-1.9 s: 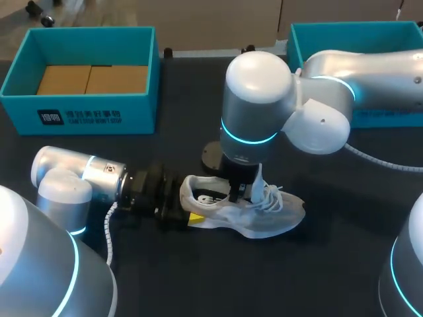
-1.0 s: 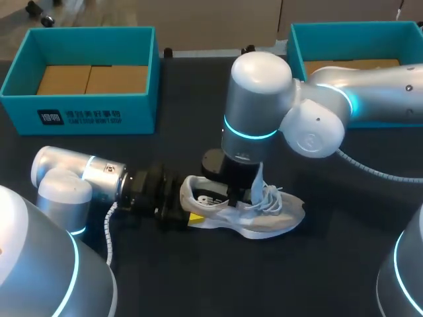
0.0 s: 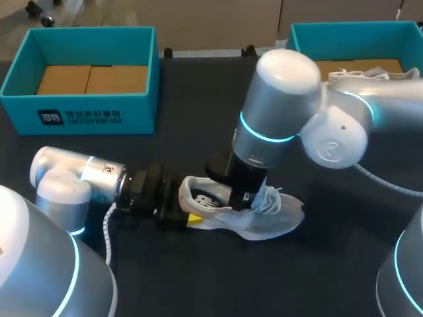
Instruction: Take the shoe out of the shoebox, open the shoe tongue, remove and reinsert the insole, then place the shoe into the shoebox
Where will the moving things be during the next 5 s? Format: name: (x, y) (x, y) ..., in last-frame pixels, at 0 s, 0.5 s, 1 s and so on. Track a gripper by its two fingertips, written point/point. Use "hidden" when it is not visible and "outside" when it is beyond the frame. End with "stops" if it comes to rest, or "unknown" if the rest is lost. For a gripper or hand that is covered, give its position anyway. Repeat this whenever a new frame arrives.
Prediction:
black insole with white logo: (237, 209) (236, 205) (230, 202) (223, 199) (218, 196) stops
robot's right gripper: (231, 212)/(231, 211) (237, 204)/(237, 204) (232, 200)/(232, 199) (224, 197)/(224, 196) (217, 196)/(216, 182) (218, 182)/(218, 170) (210, 188)/(209, 177) (204, 191)/(204, 181) (201, 183)/(202, 182) (207, 187)/(207, 173) (205, 189)/(206, 173)

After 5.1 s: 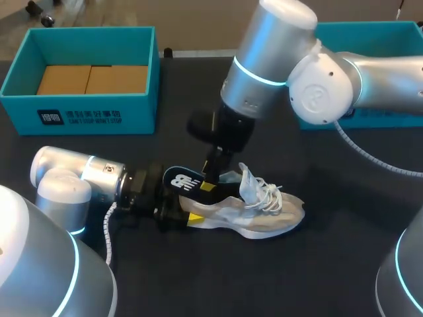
black insole with white logo: (217, 195) (217, 195) (217, 195) (214, 193) (212, 190) (208, 171) (213, 155) (218, 135) (228, 112) (244, 106) (262, 92)
robot's right gripper: (205, 189)/(207, 176) (204, 194)/(205, 184) (204, 195)/(205, 186) (199, 190)/(199, 189) (198, 185)/(198, 184) (192, 166)/(192, 166) (202, 152)/(202, 152) (208, 113)/(208, 113) (211, 99)/(212, 99) (237, 90)/(237, 90) (251, 66)/(251, 66)

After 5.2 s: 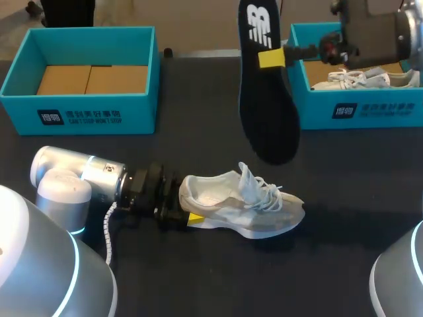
white and beige sneaker: (241, 207) (241, 207) (241, 207) (241, 207) (240, 206) (237, 206) (234, 205) stops
black insole with white logo: (268, 82) (283, 81) (295, 80) (302, 80) stops
robot's left gripper: (208, 193)/(204, 217) (208, 193)/(204, 217) (208, 193)/(204, 217) (208, 193)/(204, 217) (204, 194)/(198, 221) (191, 194)/(185, 221) (182, 194)/(176, 221) (180, 190)/(175, 218) (177, 181)/(173, 210) (176, 179)/(175, 211) (182, 179)/(180, 211)
robot's right gripper: (261, 62)/(261, 61) (277, 60)/(276, 60) (296, 56)/(296, 56) stops

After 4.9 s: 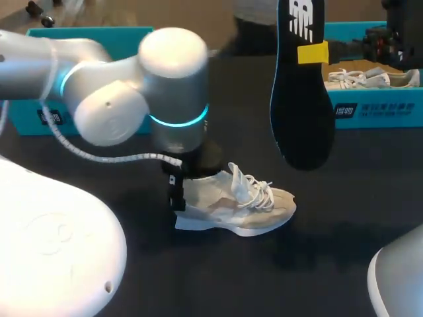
white and beige sneaker: (233, 205) (233, 205) (233, 205) (233, 205) (233, 204) (233, 204) (227, 197) (215, 197) (204, 202) (198, 213) (192, 225)
robot's left gripper: (182, 178)/(180, 209) (189, 173)/(187, 205) (205, 157)/(203, 188) (216, 163)/(215, 192) (218, 178)/(217, 192) (219, 186)/(219, 188) (219, 174)/(219, 176) (211, 172)/(209, 173) (207, 178)/(205, 178) (202, 190)/(200, 191) (207, 201)/(204, 202)

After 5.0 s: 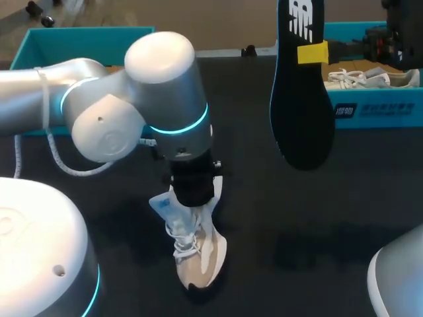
white and beige sneaker: (192, 225) (204, 226) (215, 225) stops
black insole with white logo: (302, 81) (302, 81) (302, 81) (302, 81) (302, 81) (302, 81) (302, 81) (304, 79) (299, 68) (289, 65) (279, 70)
robot's left gripper: (207, 201)/(204, 202) (219, 206)/(217, 206) (232, 207)/(230, 207) (247, 198)/(226, 201) (250, 155)/(217, 171) (225, 128)/(198, 153) (219, 115)/(198, 142) (203, 98)/(195, 126) (189, 92)/(190, 121) stops
robot's right gripper: (298, 57)/(298, 56) (298, 57)/(298, 56) (298, 57)/(298, 56) (298, 57)/(298, 56) (298, 57)/(298, 56) (298, 57)/(298, 56) (298, 57)/(298, 56) (300, 55)/(300, 55) (294, 46)/(294, 46) (288, 39)/(288, 39) (266, 54)/(265, 54)

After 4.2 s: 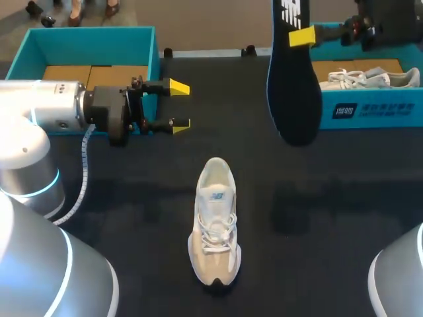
black insole with white logo: (294, 62) (285, 67) (276, 72) (265, 78) (249, 89) (236, 98) (230, 101) (226, 101) (225, 102) (225, 102) (226, 98)
robot's left gripper: (189, 92)/(190, 122) (189, 92)/(189, 122) (189, 92)/(190, 122) (189, 92)/(190, 122) (189, 92)/(189, 122) (195, 93)/(197, 122) (204, 91)/(204, 120) (212, 90)/(212, 118) (219, 90)/(219, 107) (220, 96)/(220, 103) (221, 98)/(221, 100)
robot's right gripper: (289, 41)/(289, 41) (281, 49)/(280, 50) (264, 54)/(264, 54) (255, 56)/(255, 57) (237, 66)/(237, 67) (230, 74)/(230, 74) (224, 75)/(224, 76) (220, 78)/(220, 78) stops

